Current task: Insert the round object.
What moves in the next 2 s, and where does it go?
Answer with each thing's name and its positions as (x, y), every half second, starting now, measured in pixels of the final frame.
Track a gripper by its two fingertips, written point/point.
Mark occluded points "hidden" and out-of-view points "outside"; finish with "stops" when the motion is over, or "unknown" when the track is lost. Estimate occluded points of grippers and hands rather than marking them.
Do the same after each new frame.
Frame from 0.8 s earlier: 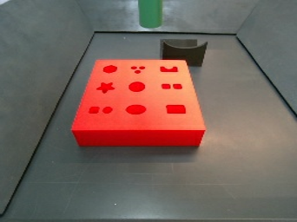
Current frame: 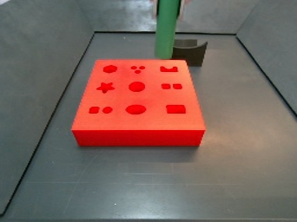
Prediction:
green cylindrical peg: (167, 25) (143, 48) (133, 57) (134, 59) (134, 63)
robot gripper: (156, 17)/(179, 19) (133, 42)/(153, 44) (123, 51)/(142, 53) (123, 54)/(143, 56) (124, 58)/(144, 59)

